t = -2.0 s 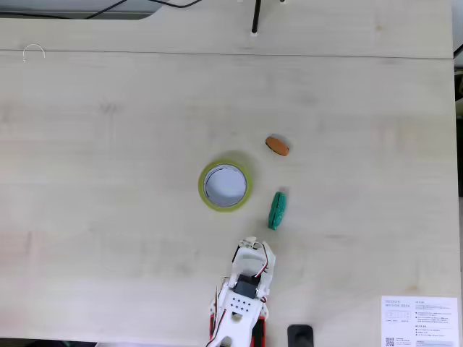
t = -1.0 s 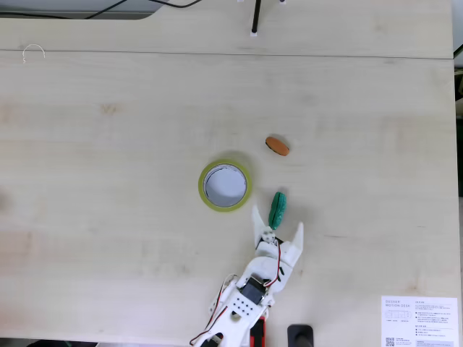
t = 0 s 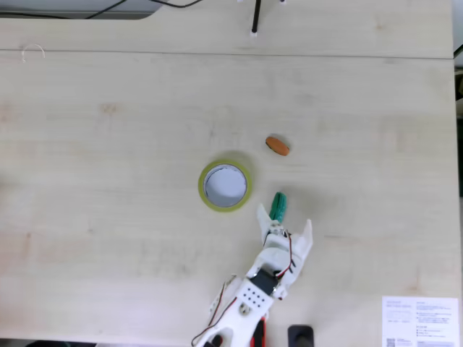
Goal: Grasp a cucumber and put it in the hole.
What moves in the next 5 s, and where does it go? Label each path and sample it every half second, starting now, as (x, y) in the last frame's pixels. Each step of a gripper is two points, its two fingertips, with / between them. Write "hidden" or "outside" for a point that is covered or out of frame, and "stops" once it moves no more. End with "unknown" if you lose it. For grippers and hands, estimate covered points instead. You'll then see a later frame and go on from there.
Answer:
gripper: (308, 223)/(280, 205) (306, 223)/(275, 207) (303, 210)/(269, 203) (304, 208)/(271, 202) (300, 209)/(271, 205) (296, 208)/(274, 206) (296, 209)/(282, 208) (294, 213)/(285, 212) (288, 213)/(277, 213) (285, 214)/(276, 213) (284, 212)/(278, 212)

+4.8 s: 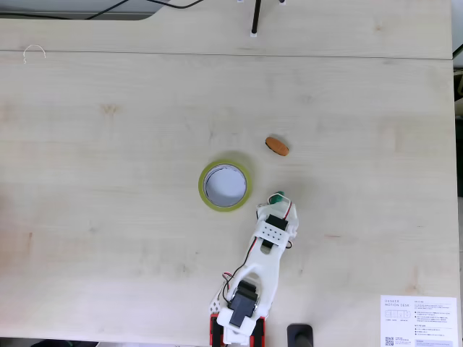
green toy cucumber: (273, 209) (273, 210) (277, 207) (245, 196) (217, 186) (222, 186) (225, 185) stops
gripper: (284, 213)/(277, 213) (284, 213)/(278, 213) (287, 208)/(280, 208) (262, 187)/(255, 188) (222, 179)/(215, 181) (230, 172)/(197, 176) (235, 174)/(201, 177) (273, 189)/(246, 183) (271, 210)/(256, 205) (265, 227)/(264, 227) (261, 241)/(261, 241)

